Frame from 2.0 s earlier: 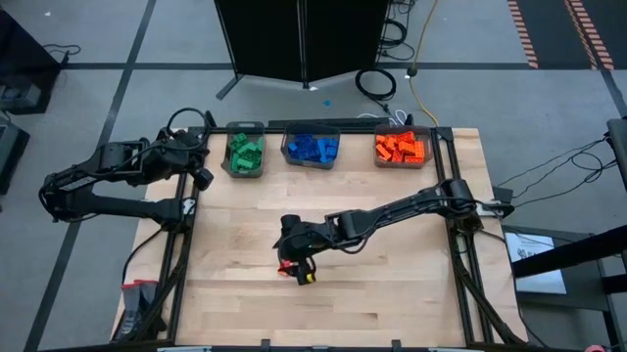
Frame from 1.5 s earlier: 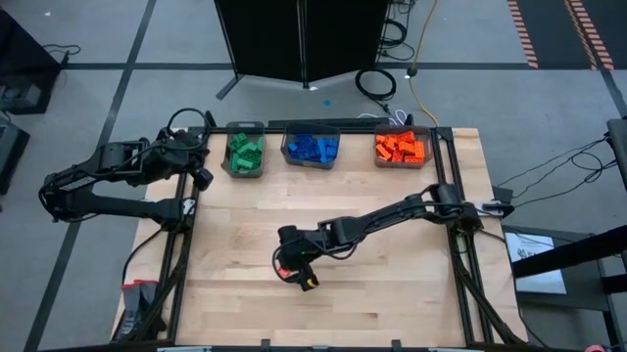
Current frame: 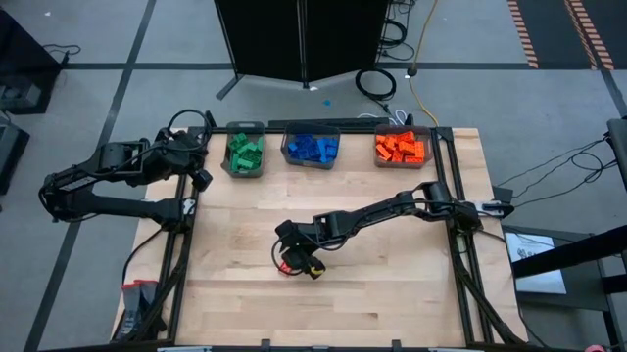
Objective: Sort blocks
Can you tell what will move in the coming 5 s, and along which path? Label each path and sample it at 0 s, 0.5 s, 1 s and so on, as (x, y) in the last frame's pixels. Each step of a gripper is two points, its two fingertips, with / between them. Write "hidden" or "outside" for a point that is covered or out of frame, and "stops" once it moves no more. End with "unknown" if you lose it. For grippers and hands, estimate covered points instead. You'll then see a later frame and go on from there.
orange block: (284, 269) (284, 269) (284, 268) (284, 267) (272, 264) (266, 260) (267, 257) (272, 242) (277, 207) (288, 174) (302, 151)
robot's right gripper: (291, 268)/(280, 252) (293, 269)/(282, 253) (291, 266)/(285, 257) (290, 265)/(285, 258) (279, 264)/(275, 257) (275, 260)/(271, 252) (275, 255)/(271, 247) (281, 248)/(276, 239) (286, 209)/(283, 200) (292, 172)/(291, 164) (310, 157)/(311, 149)

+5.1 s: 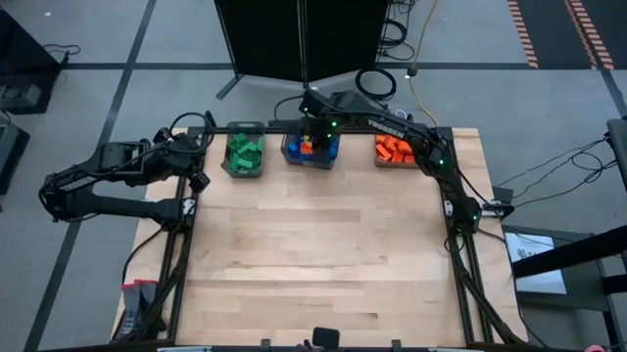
orange block: (307, 148) (314, 134) (325, 126) (340, 121) (357, 119) (368, 127) (378, 134) (388, 142) stops
robot's right gripper: (314, 153)/(315, 146) (321, 135)/(323, 128) (335, 133)/(338, 126) (346, 125)/(349, 119) (363, 124)/(367, 118) (384, 137)/(389, 132) (394, 136)/(400, 132) (401, 148)/(407, 145) (397, 145)/(404, 141) stops

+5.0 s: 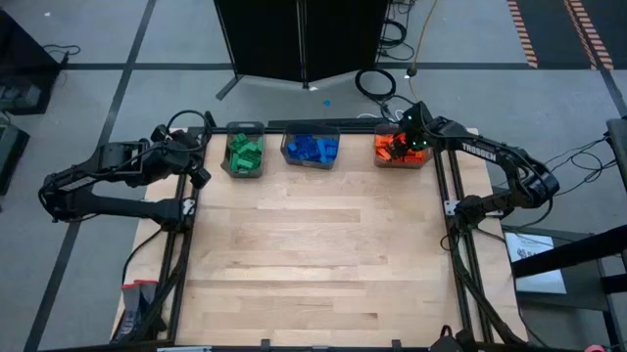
robot's left gripper: (203, 149)/(203, 149) (203, 149)/(203, 149) (203, 149)/(203, 149) (203, 149)/(203, 149) (206, 146)/(206, 146) (217, 153)/(217, 153) (215, 162)/(215, 162) (203, 161)/(203, 161) (191, 160)/(191, 160) (189, 161)/(189, 161) (192, 166)/(192, 166)
robot's right gripper: (395, 146)/(407, 141) (395, 144)/(407, 138) (398, 132)/(410, 127) (395, 111)/(407, 105) (375, 126)/(384, 116) (364, 151)/(366, 136) (365, 176)/(367, 160) (403, 176)/(403, 161) (409, 183)/(409, 169) (409, 187)/(408, 173) (401, 196)/(399, 182)

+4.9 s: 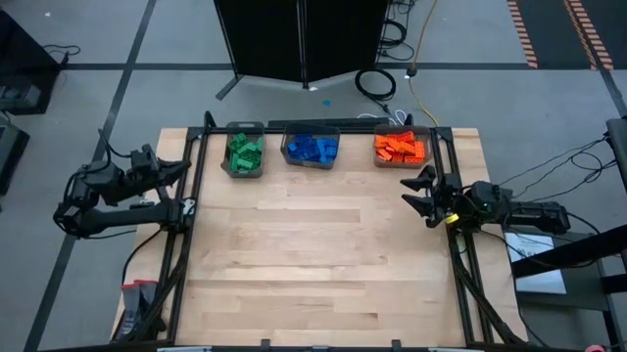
robot's left gripper: (191, 163)/(191, 163) (193, 168)/(193, 168) (240, 188)/(240, 188) (247, 202)/(247, 202) stops

